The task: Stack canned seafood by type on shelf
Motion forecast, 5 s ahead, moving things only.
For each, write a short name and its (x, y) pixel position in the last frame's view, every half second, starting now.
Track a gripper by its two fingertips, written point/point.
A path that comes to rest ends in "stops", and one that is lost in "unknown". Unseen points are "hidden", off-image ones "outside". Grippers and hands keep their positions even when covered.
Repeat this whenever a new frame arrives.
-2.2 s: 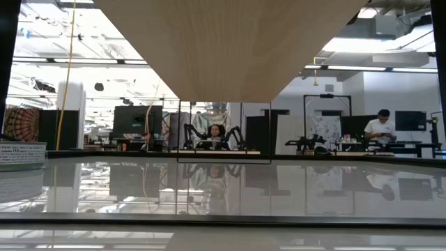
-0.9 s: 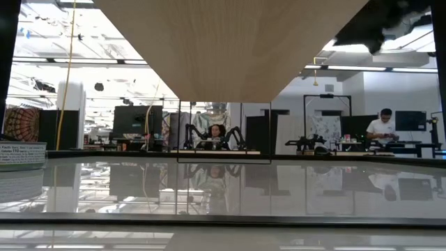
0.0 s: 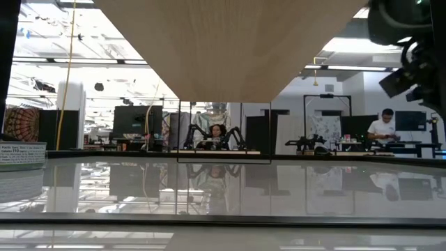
red and blue seafood can: hidden (429, 159) (427, 159) (425, 159) (425, 159) (412, 141) (400, 145) (397, 145) stops
right gripper: outside (420, 146)/(414, 145) (413, 138)/(406, 137) (406, 134)/(397, 135) (406, 149)/(397, 149) (391, 139)/(383, 138) (374, 130)/(368, 128) (402, 93)/(398, 93) (404, 108)/(391, 108) (406, 127)/(389, 126) (407, 140)/(392, 135)

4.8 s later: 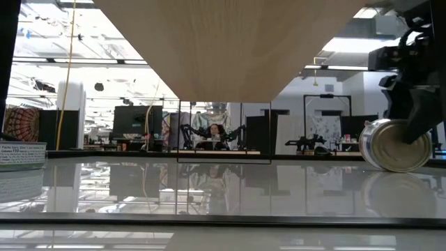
right gripper: (406, 143)/(390, 138) (408, 136)/(395, 130) outside outside outside outside outside outside outside outside outside

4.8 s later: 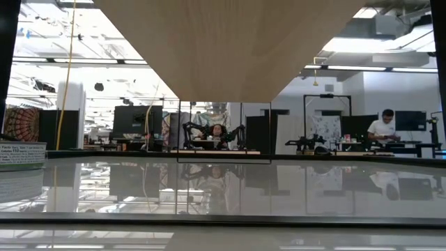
left gripper: outside outside outside outside (78, 94)/(82, 91) outside outside outside outside (73, 117)/(76, 117) (76, 135)/(79, 133)

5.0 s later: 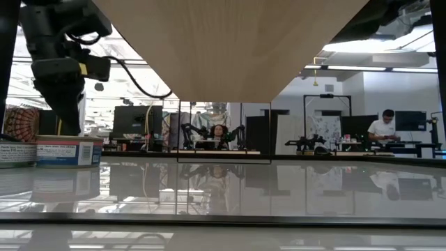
red and blue seafood can: (69, 152) (69, 152) (70, 151) (79, 148) (111, 144) (123, 152) (123, 151) (119, 148) (116, 144) (113, 142) (113, 142)
left gripper: (76, 135)/(79, 133) (81, 142)/(82, 141) (88, 137)/(88, 136) (96, 141)/(93, 139) (103, 133)/(98, 133) (114, 130)/(111, 129) (113, 142)/(109, 141) (110, 131)/(106, 130) (106, 120)/(102, 120) (107, 115)/(101, 115) (114, 128)/(102, 123)

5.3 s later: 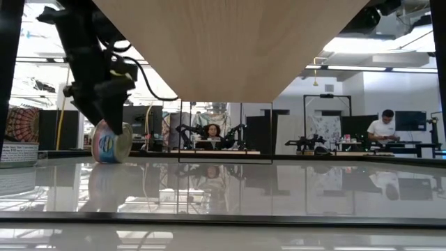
red and blue seafood can: (112, 142) (114, 142) (113, 141) (112, 142) (113, 142) (113, 142) (119, 121) (135, 76) (144, 54) hidden hidden
left gripper: (118, 135)/(102, 128) (116, 135)/(107, 130) (115, 130)/(102, 126) (121, 123)/(97, 120) (122, 131)/(100, 127) (123, 139)/(102, 133) (127, 117)/(115, 112) (140, 72)/(133, 71) (148, 50)/(142, 51) outside outside

